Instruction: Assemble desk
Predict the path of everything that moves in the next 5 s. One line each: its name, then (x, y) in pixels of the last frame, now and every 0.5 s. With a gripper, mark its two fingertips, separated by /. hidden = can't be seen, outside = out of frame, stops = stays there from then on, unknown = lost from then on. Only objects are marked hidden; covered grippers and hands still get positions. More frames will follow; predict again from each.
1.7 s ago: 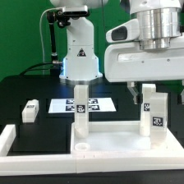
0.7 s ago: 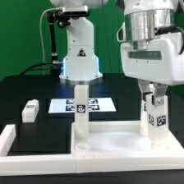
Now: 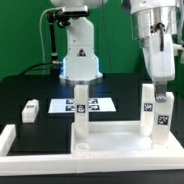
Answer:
gripper: (161, 99)/(162, 101) (163, 102)/(180, 107) (159, 103)/outside (154, 102)/outside (160, 102)/(176, 103) (157, 102)/(165, 104) (164, 101)/(168, 104) (155, 101)/(178, 104) (147, 102)/(180, 103) (153, 105)/(173, 105) (155, 102)/(166, 105)

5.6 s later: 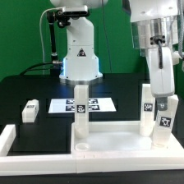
white desk leg with markers: (165, 120) (161, 120) (161, 120) (161, 120) (160, 120) (159, 120) (158, 120) (158, 120) (157, 120) (156, 120) (158, 121)
gripper: (162, 103)/(164, 109) (159, 104)/(181, 111) (151, 103)/(182, 107) (156, 104)/(176, 106) (162, 103)/(170, 107) (163, 104)/(166, 108) (156, 104)/(178, 109) (142, 108)/(174, 108) (147, 108)/(167, 108) (155, 107)/(165, 110) (162, 108)/(165, 112)

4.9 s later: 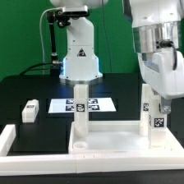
white desk leg with markers: (158, 121) (158, 121) (158, 121) (159, 122) (161, 122) (163, 122) (162, 123) (162, 123) (162, 123) (161, 123) (160, 123)
gripper: (162, 108)/(165, 112) (156, 107)/(172, 113) (154, 107)/(182, 110) (152, 105)/outside (160, 105)/(176, 106) (157, 105)/(168, 108) (154, 105)/(157, 109) (155, 104)/(179, 111) (156, 105)/outside (138, 109)/(172, 108) (148, 108)/(164, 109)

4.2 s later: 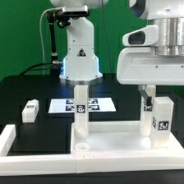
white desk leg with markers: (162, 123) (161, 123) (160, 123) (159, 123) (157, 123) (157, 123) (158, 123) (160, 123) stops
gripper: (152, 106)/outside (142, 109)/(170, 108) (149, 108)/(163, 109) (155, 106)/(164, 110) (155, 106)/(158, 109) (152, 105)/(171, 111) (145, 108)/(174, 111) (151, 110)/(176, 111) (152, 110)/(166, 112) (154, 109)/(158, 113) (155, 109)/(156, 113)

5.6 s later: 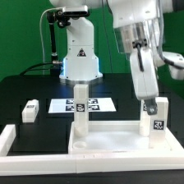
gripper: (154, 104)/(154, 113) (136, 93)/(137, 101) (123, 95)/(126, 102) (91, 86)/(103, 88) (71, 90)/(93, 89) (22, 84)/(47, 79) (24, 91)/(50, 87) (21, 104)/(46, 101) (13, 108)/(37, 105) (14, 109)/(37, 107) (17, 116)/(39, 115)

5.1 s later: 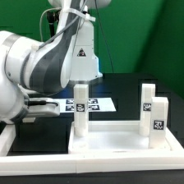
white desk leg with markers: (30, 111) (30, 111) (30, 110) (25, 101) (27, 87) (30, 85) (38, 88) (49, 91) (65, 96) (69, 98) (61, 98)
gripper: (16, 117)/(39, 116) (21, 116)/(33, 116) (22, 116)/(32, 116) (16, 95)/(27, 94) (17, 93)/(29, 93) (21, 78)/(35, 78) (32, 74)/(46, 74) (43, 70)/(59, 71) (56, 73)/(72, 73) (65, 76)/(80, 76) (54, 79)/(69, 79)

